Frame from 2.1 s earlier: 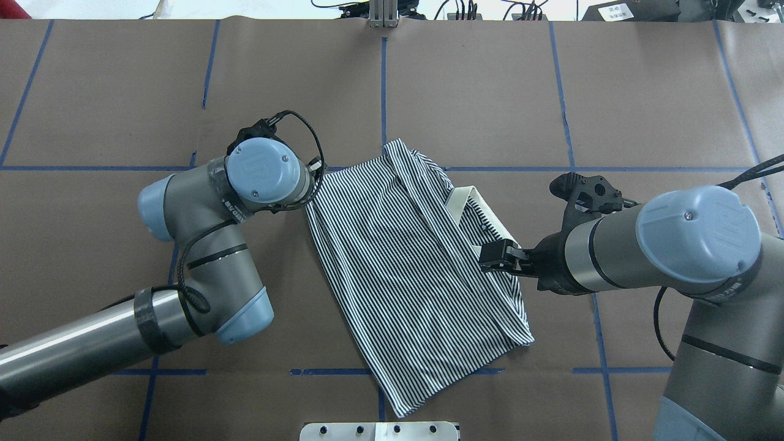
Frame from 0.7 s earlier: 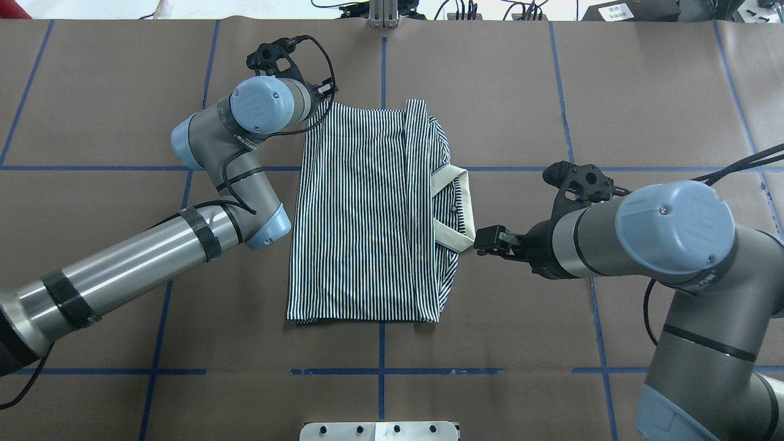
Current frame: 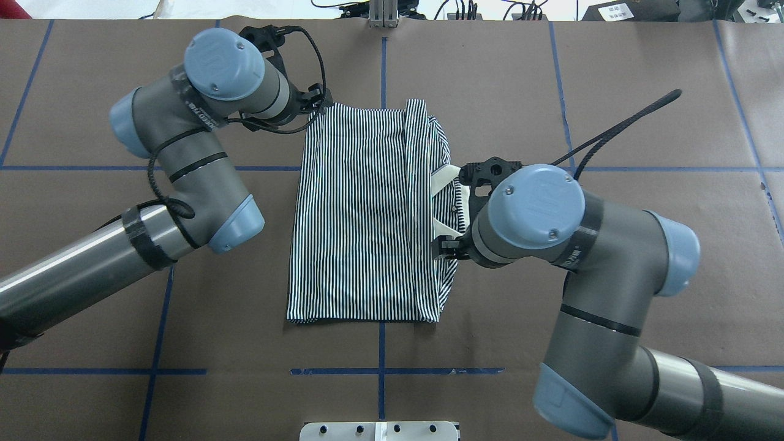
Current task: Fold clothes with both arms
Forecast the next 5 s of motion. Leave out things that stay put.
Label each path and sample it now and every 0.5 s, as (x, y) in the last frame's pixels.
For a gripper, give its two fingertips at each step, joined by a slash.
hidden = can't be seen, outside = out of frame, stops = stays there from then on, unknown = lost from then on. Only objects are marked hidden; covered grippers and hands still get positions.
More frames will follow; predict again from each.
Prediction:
robot's left gripper: (276, 124)/(319, 111) (242, 147)/(290, 135) (240, 154)/(288, 142) (242, 155)/(290, 143) (245, 154)/(293, 142) (248, 153)/(296, 141) stops
robot's right gripper: (447, 254)/(499, 252) (410, 274)/(459, 269) (408, 294)/(454, 287) (418, 299)/(463, 289) (426, 302)/(471, 291) (440, 295)/(485, 282) (474, 290)/(519, 275) (461, 268)/(506, 251) (424, 261)/(466, 244) (426, 267)/(467, 250) (434, 267)/(475, 249)

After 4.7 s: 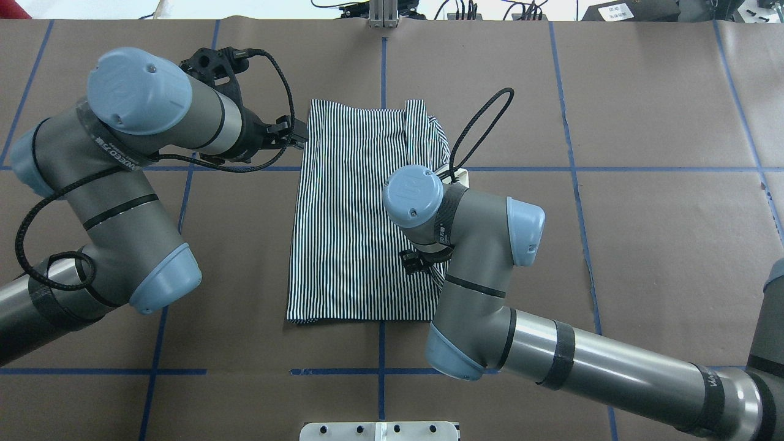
robot's right gripper: (428, 268)/(469, 251) (443, 264)/(484, 246) (479, 256)/(521, 236) (446, 224)/(488, 205) (414, 210)/(454, 192) (422, 214)/(462, 196) (427, 218)/(466, 200) (448, 211)/(488, 193) (491, 196)/(530, 177) (456, 166)/(497, 146) (412, 152)/(451, 133)

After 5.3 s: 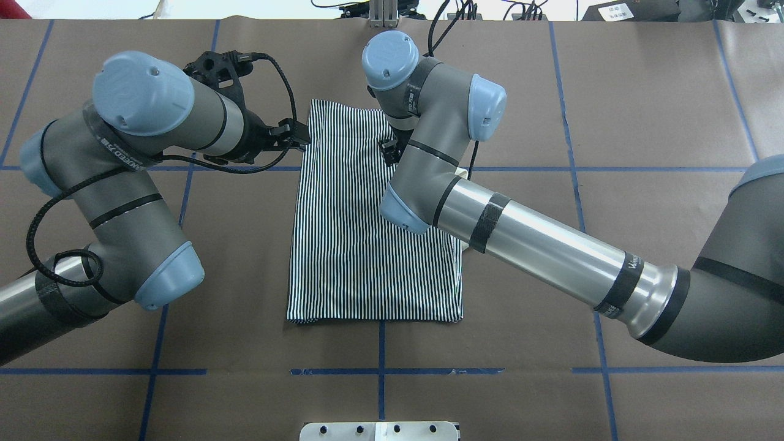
robot's left gripper: (254, 157)/(301, 146) (253, 156)/(300, 146) (254, 157)/(301, 146) (255, 157)/(302, 146) (257, 157)/(304, 146) (258, 157)/(305, 146) (260, 188)/(305, 169) (274, 259)/(315, 233) (277, 297)/(316, 272) (282, 310)/(317, 287) (283, 312)/(314, 291)
robot's right gripper: (406, 163)/(443, 144) (409, 170)/(446, 151) (418, 172)/(454, 152) (433, 165)/(469, 145) (485, 139)/(521, 117) (465, 114)/(504, 94) (455, 142)/(498, 129) (453, 174)/(499, 167) (449, 179)/(495, 174) stops

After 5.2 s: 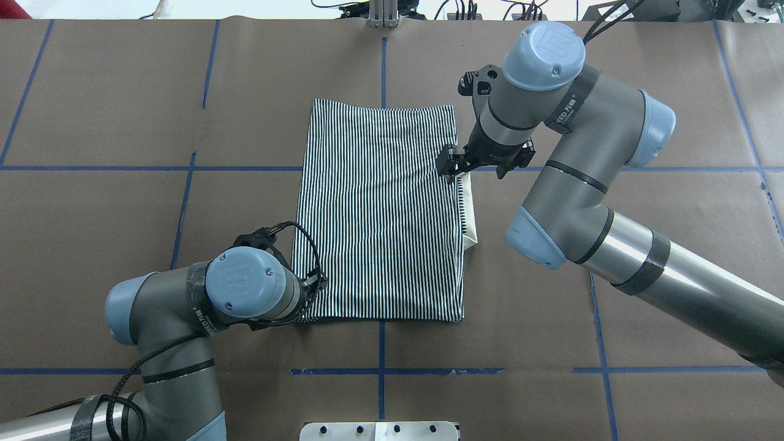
robot's left gripper: (284, 312)/(312, 293) (286, 314)/(307, 300) (283, 319)/(301, 307) (287, 318)/(302, 308) (295, 314)/(296, 313) (296, 314)/(297, 313) (299, 315)/(300, 314) stops
robot's right gripper: (450, 180)/(496, 175) (450, 180)/(496, 175) (451, 180)/(497, 175) (453, 181)/(499, 175) (455, 181)/(500, 176) (442, 193)/(489, 196) (415, 245)/(460, 265) (406, 285)/(445, 313) (410, 289)/(448, 317) (414, 288)/(452, 316) (417, 289)/(449, 313)

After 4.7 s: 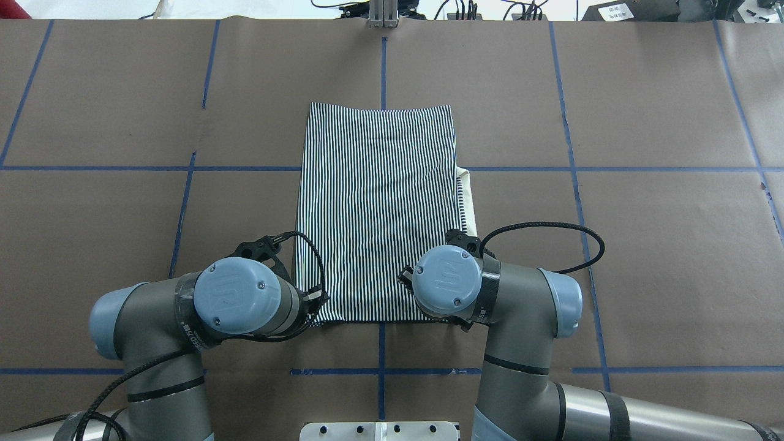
striped shirt with white collar: (381, 216) (381, 218) (381, 218) (380, 222) (377, 239) (374, 259) (374, 251) (377, 229) (379, 219) (379, 207) (379, 188)
robot's left gripper: (301, 315)/(302, 315) (302, 315)/(303, 315) (302, 315)/(303, 315) (304, 319)/(305, 318) (305, 366)/(306, 365) (290, 379)/(291, 379) (307, 339)/(308, 339) (300, 249)/(301, 249) (295, 229)/(296, 229) (300, 199)/(301, 199) (240, 99)/(266, 81)
robot's right gripper: (415, 289)/(452, 316) (422, 293)/(442, 307) (429, 296)/(432, 298) (426, 295)/(429, 297) (422, 329)/(426, 331) (423, 339)/(426, 341) (429, 287)/(432, 289) (419, 230)/(422, 232) (411, 203)/(414, 205) (407, 173)/(410, 175) (416, 101)/(435, 110)

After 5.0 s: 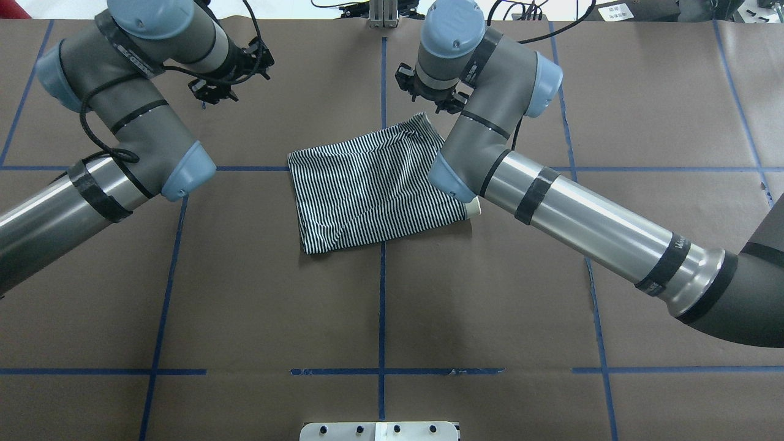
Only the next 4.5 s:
robot's left gripper: (238, 98)/(265, 80) (216, 95)/(256, 71) (145, 88)/(193, 74) outside/(16, 74) outside outside outside outside outside outside
robot's right gripper: (417, 99)/(436, 109) (436, 75)/(477, 89) (562, 68)/(605, 68) (746, 91)/outside outside outside outside outside outside outside

